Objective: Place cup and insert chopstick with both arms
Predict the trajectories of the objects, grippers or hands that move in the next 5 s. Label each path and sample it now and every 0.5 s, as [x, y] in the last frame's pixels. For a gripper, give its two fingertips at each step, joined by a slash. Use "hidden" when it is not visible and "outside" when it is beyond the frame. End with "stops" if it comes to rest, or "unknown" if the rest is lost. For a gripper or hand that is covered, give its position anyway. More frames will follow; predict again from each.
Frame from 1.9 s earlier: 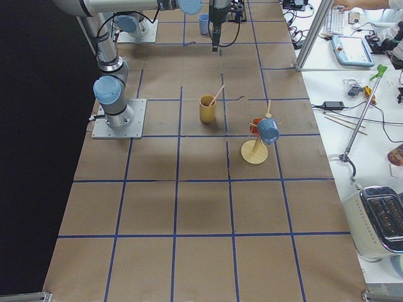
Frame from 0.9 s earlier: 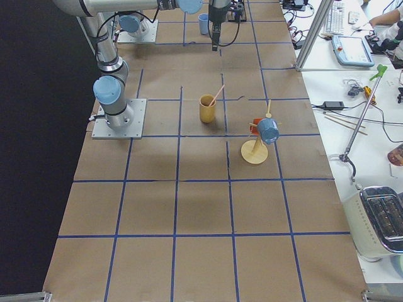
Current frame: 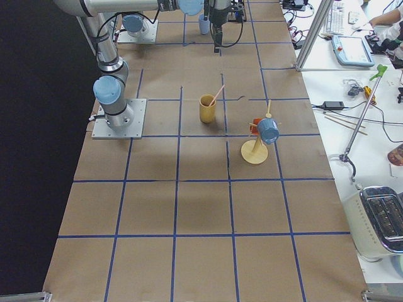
light blue cup: [204, 24] [204, 24] [204, 24] hidden hidden hidden hidden hidden hidden hidden [220, 60]
pink chopstick: [214, 99] [214, 99] [214, 99] [214, 99] [214, 99] [214, 100] [214, 101] [216, 98] [218, 91] [219, 78] [220, 65]
right gripper: [217, 53]/[217, 50] [218, 69]/[218, 66] [219, 83]/[219, 79] [221, 90]/[221, 86] [222, 95]/[222, 91] [222, 94]/[222, 92] [223, 91]/[223, 89] [227, 87]/[227, 85] [230, 79]/[230, 77] [232, 65]/[232, 63] [234, 52]/[234, 50]
left gripper: outside outside [204, 23]/[204, 19] [208, 21]/[208, 18] [214, 28]/[214, 25] [219, 40]/[219, 38] [222, 51]/[222, 49] [223, 54]/[223, 51] [222, 55]/[222, 52] outside outside

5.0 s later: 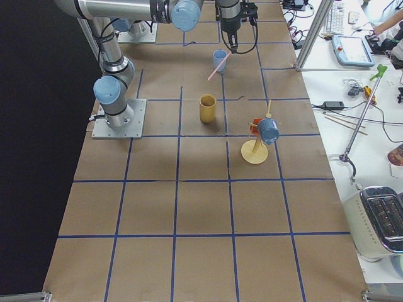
pink chopstick: [220, 66] [228, 51] [233, 40] [231, 43] [229, 46] [228, 49] [227, 52] stops
right gripper: [234, 53]/[234, 51] [242, 38]/[242, 36] [248, 28]/[248, 26] [246, 32]/[246, 30] [243, 36]/[243, 34] [241, 40]/[241, 38] [240, 44]/[240, 41] [238, 42]/[238, 39] [228, 44]/[228, 41] [222, 46]/[222, 43] [219, 48]/[219, 45]

